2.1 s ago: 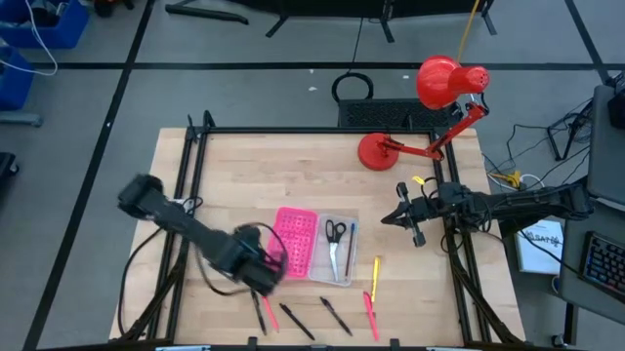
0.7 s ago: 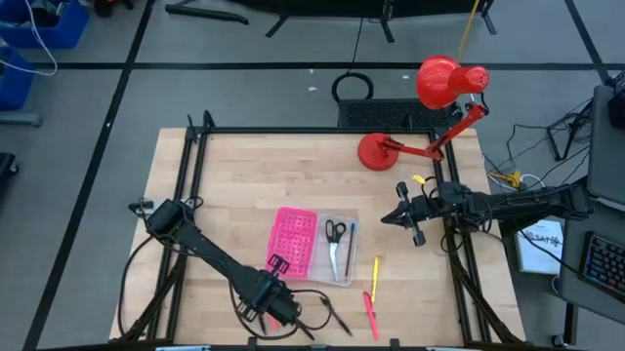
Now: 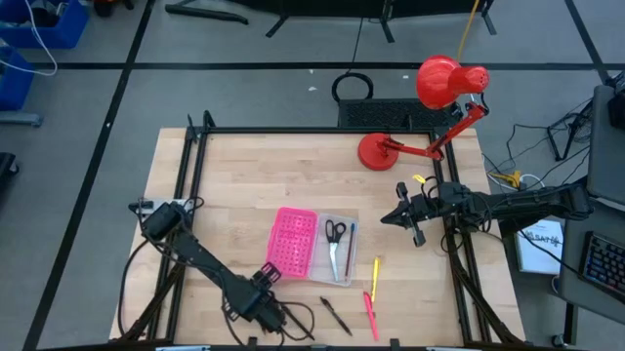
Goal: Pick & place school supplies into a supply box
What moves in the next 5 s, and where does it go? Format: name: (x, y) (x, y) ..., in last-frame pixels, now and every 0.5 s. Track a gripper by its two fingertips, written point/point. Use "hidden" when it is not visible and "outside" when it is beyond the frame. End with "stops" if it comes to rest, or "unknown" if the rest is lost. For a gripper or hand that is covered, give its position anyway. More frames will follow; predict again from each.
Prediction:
pink mechanical pencil: hidden (270, 311) (270, 311) (271, 311) (273, 308) (274, 307) (276, 304) hidden (311, 265) (320, 259) (326, 253)
robot's left gripper: (258, 281)/(249, 289) (256, 274)/(250, 278) (263, 274)/(257, 278) (264, 279)/(258, 283) (265, 283)/(259, 287) (264, 286)/(262, 287) (261, 289)/(261, 289) (261, 272)/(260, 273) (302, 242)/(301, 242) (335, 226)/(334, 226) (332, 228)/(331, 228)

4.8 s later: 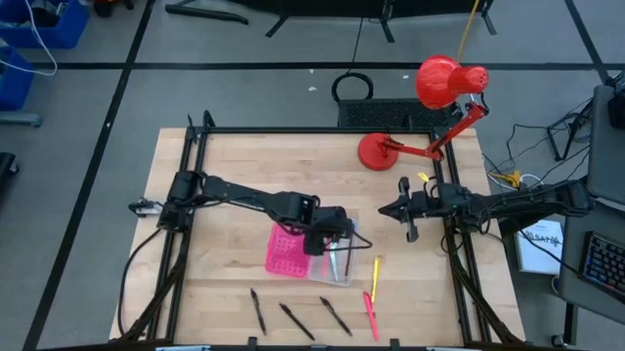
robot's left gripper: (332, 230)/(331, 230) (331, 228)/(331, 228) (329, 230)/(328, 230) (327, 229)/(324, 229) (334, 228)/(327, 228) (323, 225)/(319, 226) (288, 228)/(288, 228) (264, 214)/(264, 215) (244, 207)/(244, 207) (250, 211)/(250, 211) (250, 206)/(250, 210)

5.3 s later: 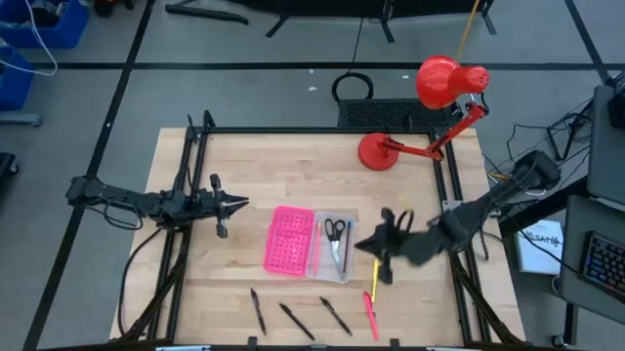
yellow mechanical pencil: (375, 279) hidden hidden (375, 279) (376, 279) (388, 282) (380, 286) (379, 305) (379, 311) hidden (379, 311)
robot's right gripper: (353, 246)/(353, 246) (369, 252)/(369, 252) (374, 266)/(374, 265) (370, 268)/(382, 265) (373, 268)/(385, 266) (387, 264)/(389, 263) (371, 265)/(372, 264) (370, 260)/(370, 260) (377, 289)/(378, 289) (376, 316)/(377, 316) (368, 314)/(378, 308)

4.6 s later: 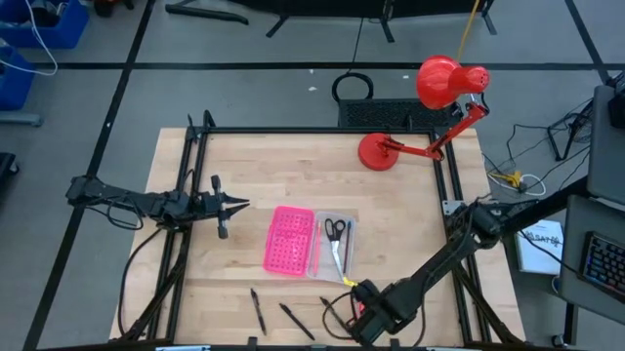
yellow mechanical pencil: hidden (379, 311) (378, 309) (375, 301) (371, 277) (348, 260) (327, 237) stops
robot's right gripper: (371, 319)/(373, 318) (373, 315)/(383, 310) (388, 301)/(393, 299) (381, 291)/(382, 291) (372, 281)/(373, 280) (343, 255)/(344, 255) (322, 237)/(323, 237) (321, 237)/(326, 236) (320, 236)/(324, 235) (345, 223)/(347, 220) (362, 225)/(362, 225)

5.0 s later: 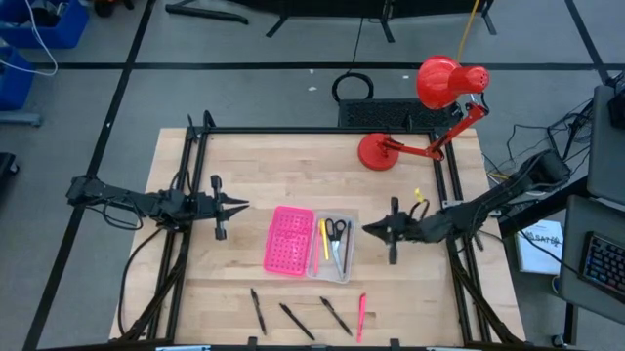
black pen: (258, 311) (258, 311) (258, 311) (258, 311) (258, 311) (258, 311) (259, 308) (263, 295) (267, 282) (279, 267) (316, 246)
robot's left gripper: (249, 202)/(249, 205) (248, 197)/(249, 200) (254, 234)/(253, 237) (269, 300)/(267, 304) (270, 328)/(260, 336) (270, 323)/(257, 330) (264, 324)/(256, 328) (258, 326)/(256, 327) (258, 316)/(256, 316) (283, 280)/(281, 279) (316, 259)/(315, 258)
robot's right gripper: (362, 225)/(362, 225) (377, 207)/(377, 207) (376, 212)/(376, 212) stops

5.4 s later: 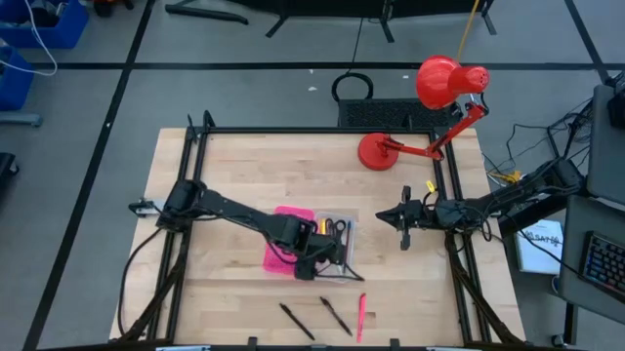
robot's left gripper: (324, 254)/(323, 254) (320, 251)/(318, 250) (322, 254)/(321, 254) (330, 249)/(324, 250) (281, 243)/(281, 244) (252, 233)/(252, 234) (252, 230)/(252, 230) (253, 219)/(253, 219) stops
robot's right gripper: (375, 214)/(375, 214) (375, 214)/(375, 214) (375, 214)/(375, 214) (375, 214)/(375, 214) (375, 214)/(375, 214) (375, 213)/(375, 213) (375, 212)/(375, 212) (370, 207)/(370, 207) (346, 262)/(346, 262) (349, 324)/(349, 324) (352, 334)/(359, 332)

